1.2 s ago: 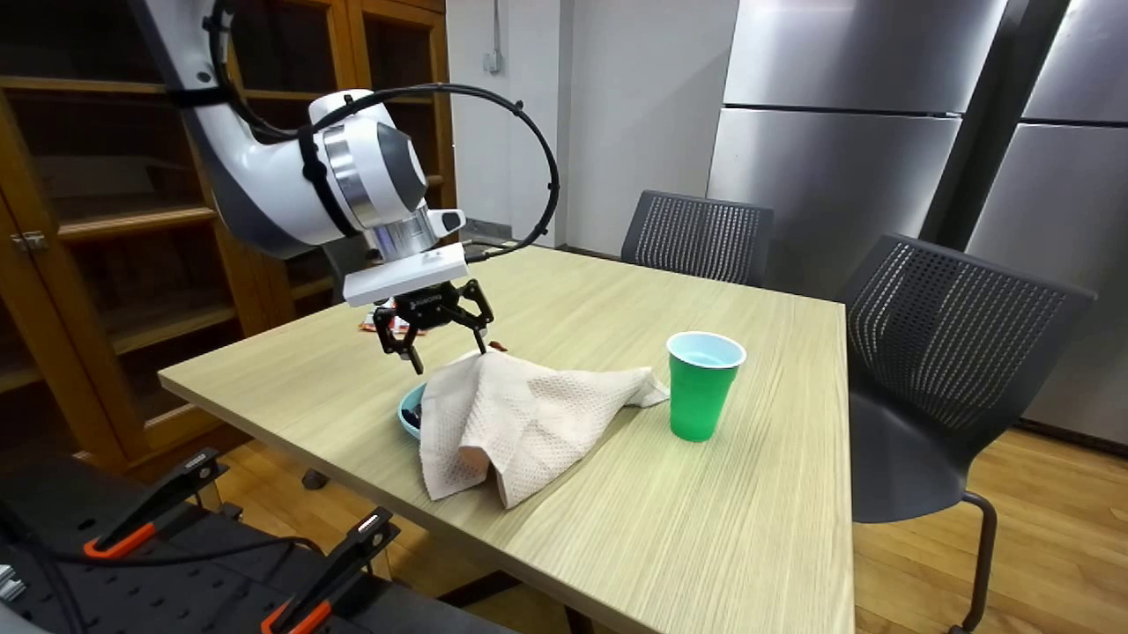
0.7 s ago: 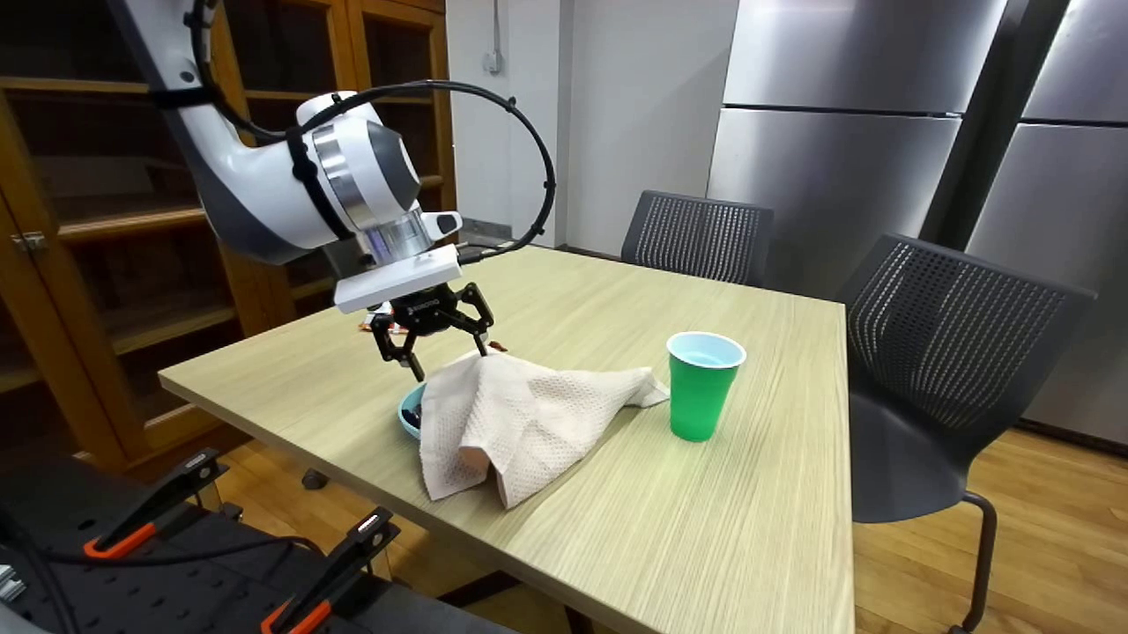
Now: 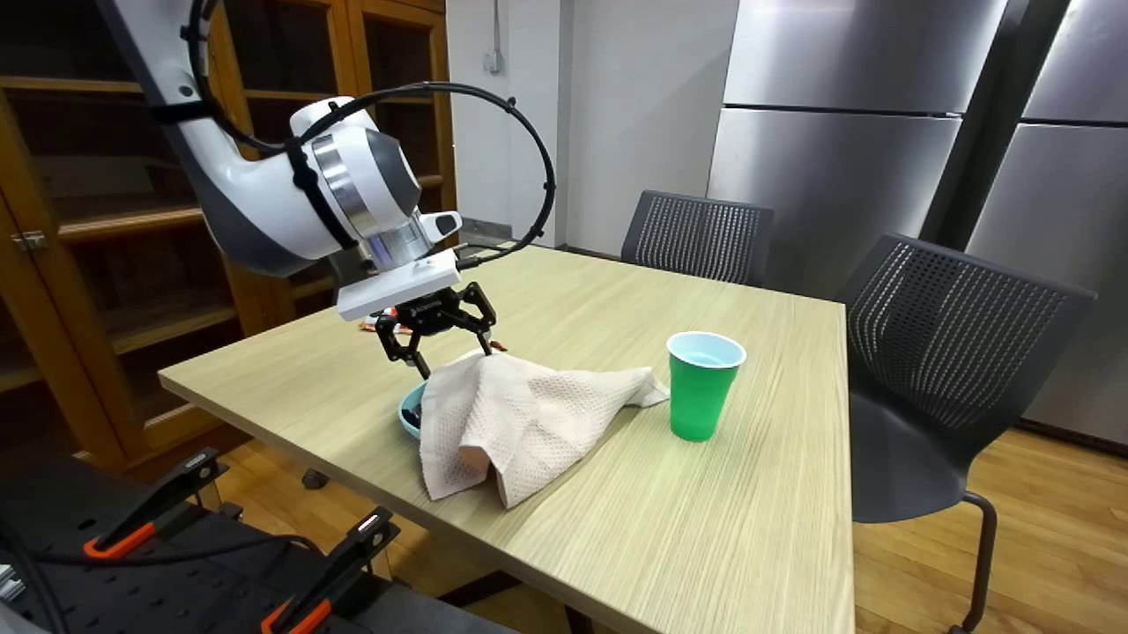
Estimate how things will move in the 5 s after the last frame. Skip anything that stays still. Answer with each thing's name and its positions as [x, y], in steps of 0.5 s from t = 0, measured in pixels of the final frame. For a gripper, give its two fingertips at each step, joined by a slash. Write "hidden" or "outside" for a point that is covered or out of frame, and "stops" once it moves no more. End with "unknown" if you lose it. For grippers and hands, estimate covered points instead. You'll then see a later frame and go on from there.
cream textured towel: [525, 421] [525, 421] [528, 421] [550, 397] [550, 398] [546, 399] stops
gripper: [485, 354]/[429, 376] [487, 354]/[431, 378] [471, 367]/[445, 379] [465, 374]/[461, 375] [465, 374]/[461, 375] [458, 377]/[454, 379] [461, 375]/[425, 390] [449, 364]/[385, 388] [416, 367]/[340, 381] [404, 367]/[324, 366] [410, 361]/[331, 356]

